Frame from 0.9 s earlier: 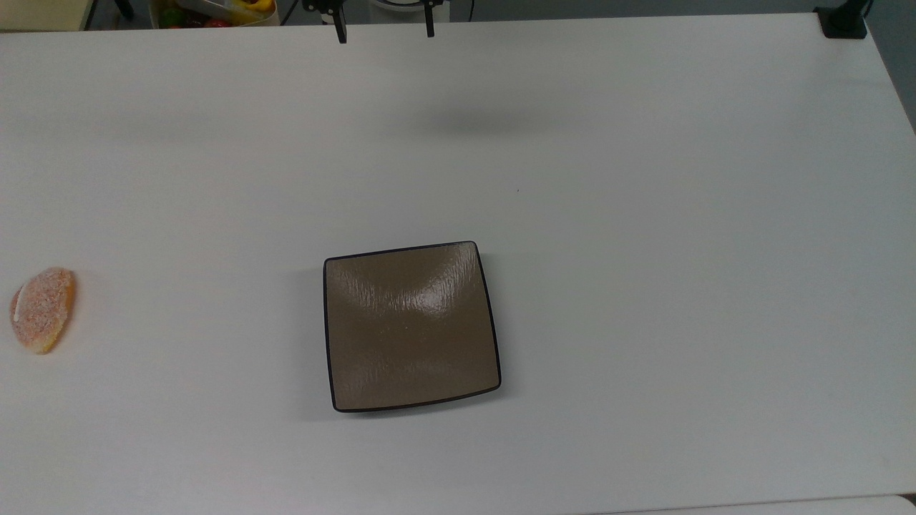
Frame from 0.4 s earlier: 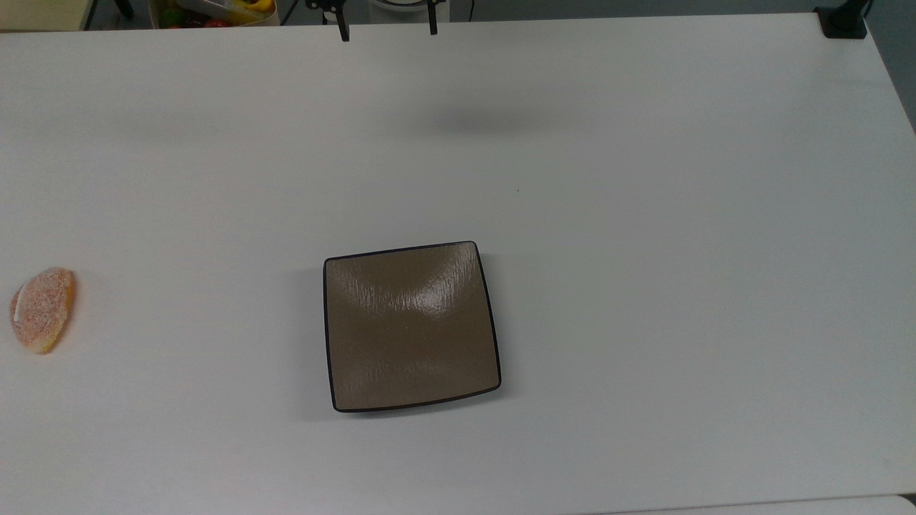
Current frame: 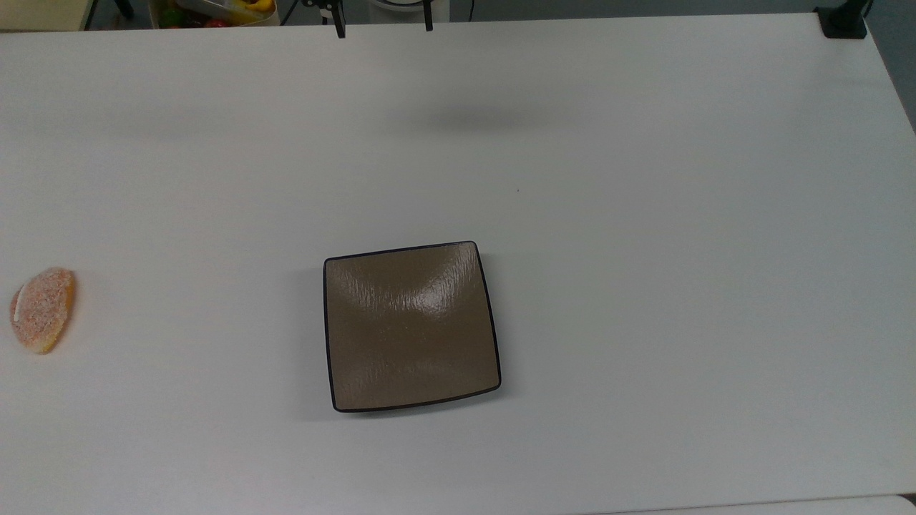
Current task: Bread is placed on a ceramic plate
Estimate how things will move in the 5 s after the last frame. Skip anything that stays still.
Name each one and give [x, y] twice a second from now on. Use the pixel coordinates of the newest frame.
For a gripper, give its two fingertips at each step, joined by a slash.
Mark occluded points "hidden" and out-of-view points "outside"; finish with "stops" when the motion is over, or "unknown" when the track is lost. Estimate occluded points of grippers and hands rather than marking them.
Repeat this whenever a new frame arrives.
sugared bread roll: [43, 309] [43, 309] [43, 309] [43, 309] [43, 309] [43, 309] [43, 309] [42, 310] [37, 313] [26, 311] [43, 276]
gripper: [344, 32]/[423, 25] [312, 31]/[386, 7] [269, 40]/[343, 18] [195, 78]/[274, 66] [79, 133]/[166, 135] [6, 196]/[90, 208] outside/[69, 273] outside/[66, 297] [20, 295]/[63, 305] [22, 298]/[36, 302] [37, 264]/[53, 267]

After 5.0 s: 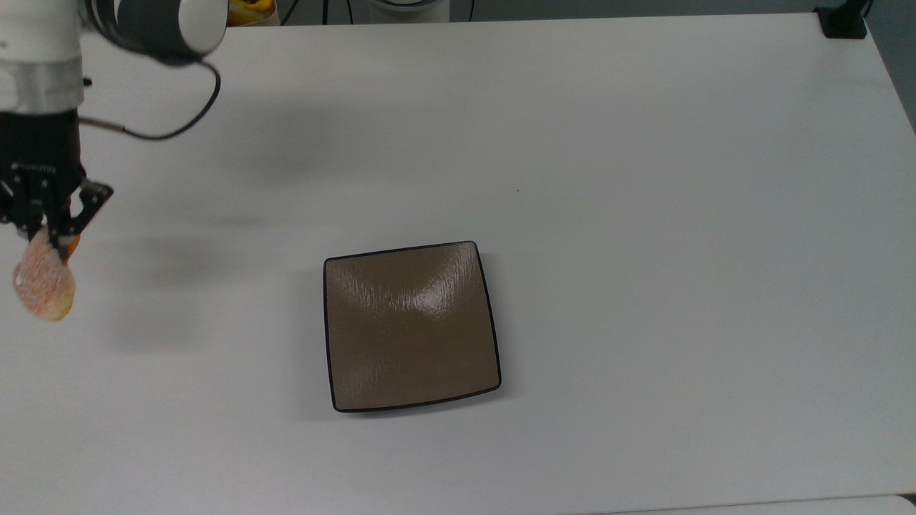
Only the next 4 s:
sugared bread roll: [46, 273] [200, 215] [324, 248] [388, 299] [402, 330] stops
gripper: [40, 260]/[56, 262] [188, 198]/[205, 198] [321, 226]/[339, 225] [378, 292]/[395, 291] [387, 326]/[403, 326] [376, 323]/[425, 324] [346, 249]/[422, 257] [335, 50]/[418, 62] outside/[409, 4]

